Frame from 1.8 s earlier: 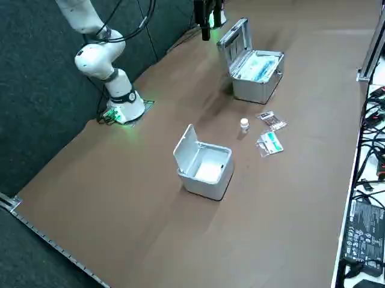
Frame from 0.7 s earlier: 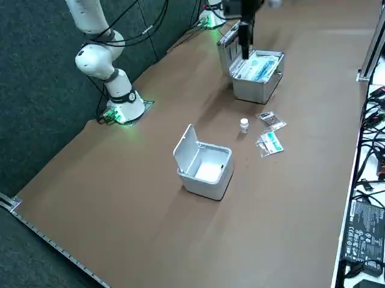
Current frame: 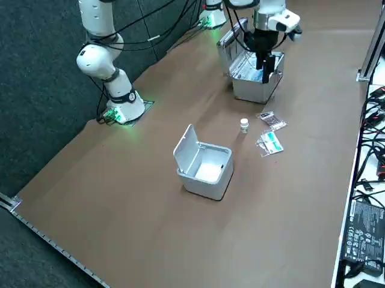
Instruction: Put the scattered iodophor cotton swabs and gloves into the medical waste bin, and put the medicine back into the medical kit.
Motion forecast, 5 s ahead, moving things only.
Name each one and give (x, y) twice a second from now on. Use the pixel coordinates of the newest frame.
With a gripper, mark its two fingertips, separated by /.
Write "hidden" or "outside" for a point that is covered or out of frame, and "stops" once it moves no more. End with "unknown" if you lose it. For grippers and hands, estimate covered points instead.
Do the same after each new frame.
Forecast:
blue and white glove packet: (270, 143) (270, 143) (270, 143) (270, 143) (270, 143) (270, 143) (270, 143) (271, 145) (272, 139) (273, 131) (274, 122)
black two-finger gripper: (265, 83)/(259, 69) (269, 96)/(261, 83) (273, 109)/(263, 98) (275, 121)/(265, 111) (274, 130)/(264, 120) (272, 133)/(262, 125) (269, 137)/(260, 129) (267, 137)/(262, 133) (268, 130)/(264, 127) (270, 119)/(267, 116) (271, 108)/(269, 106)

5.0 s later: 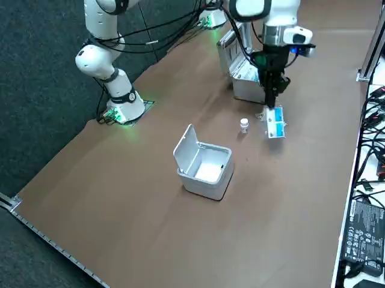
blue and white glove packet: (274, 122) (241, 131) (228, 140) (218, 149) (208, 158) (207, 164) (206, 169) (206, 172) stops
black two-finger gripper: (271, 108)/(269, 106) (240, 115)/(238, 112) (226, 124)/(224, 121) (216, 134)/(215, 131) (206, 143)/(205, 141) (214, 144)/(209, 136) (221, 144)/(213, 131) (234, 138)/(225, 122) (259, 120)/(253, 105) (275, 109)/(272, 96) (272, 114)/(270, 101)

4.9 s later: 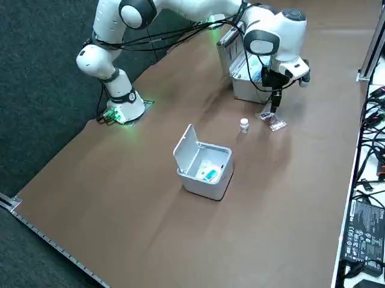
clear packet of iodophor swabs: (272, 121) (272, 121) (272, 121) (273, 121) (273, 121) (273, 121) (272, 121) (272, 121) (275, 120) (280, 116) (281, 109)
black two-finger gripper: (273, 114)/(270, 101) (269, 116)/(269, 104) (265, 118)/(268, 107) (264, 119)/(267, 112) (264, 119)/(266, 114) (264, 119)/(266, 114) (264, 119)/(266, 114) (264, 119)/(266, 115) (267, 116)/(268, 113) (272, 110)/(273, 107) (272, 102)/(273, 99)

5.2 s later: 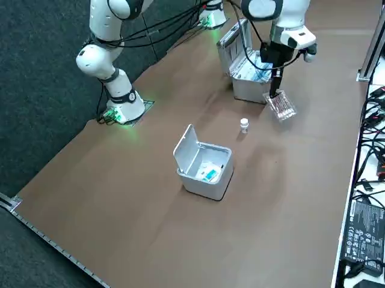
clear packet of iodophor swabs: (280, 106) (255, 121) (230, 137) (205, 152) (211, 171) (213, 174) stops
black two-finger gripper: (272, 97)/(273, 94) (247, 112)/(249, 109) (222, 126)/(224, 123) (197, 141)/(200, 138) (199, 147)/(205, 134) (223, 127)/(229, 113) (241, 115)/(245, 102) (249, 117)/(250, 104) (248, 122)/(251, 110) (244, 129)/(248, 116) (243, 129)/(247, 119)

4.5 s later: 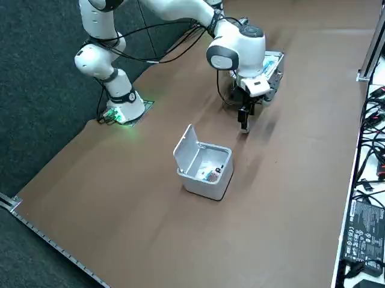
small white medicine bottle: (244, 125) (245, 125) (245, 125) (256, 101) (267, 77) (276, 57) (273, 59) (271, 62) (271, 64) (272, 66) (272, 67)
black two-finger gripper: (244, 129)/(248, 116) (243, 129)/(247, 119) (243, 128)/(246, 122) (254, 104)/(258, 97) (264, 79)/(269, 73) (273, 59)/(278, 53) (270, 62)/(276, 56) (268, 65)/(274, 58) (269, 65)/(276, 57) (271, 65)/(280, 56) (270, 60)/(280, 49)

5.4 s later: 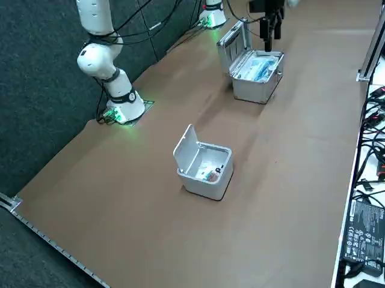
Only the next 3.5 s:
black two-finger gripper: (268, 52)/(277, 39) (246, 49)/(255, 35) (228, 43)/(238, 30) (215, 41)/(227, 28) (206, 41)/(218, 27) stops

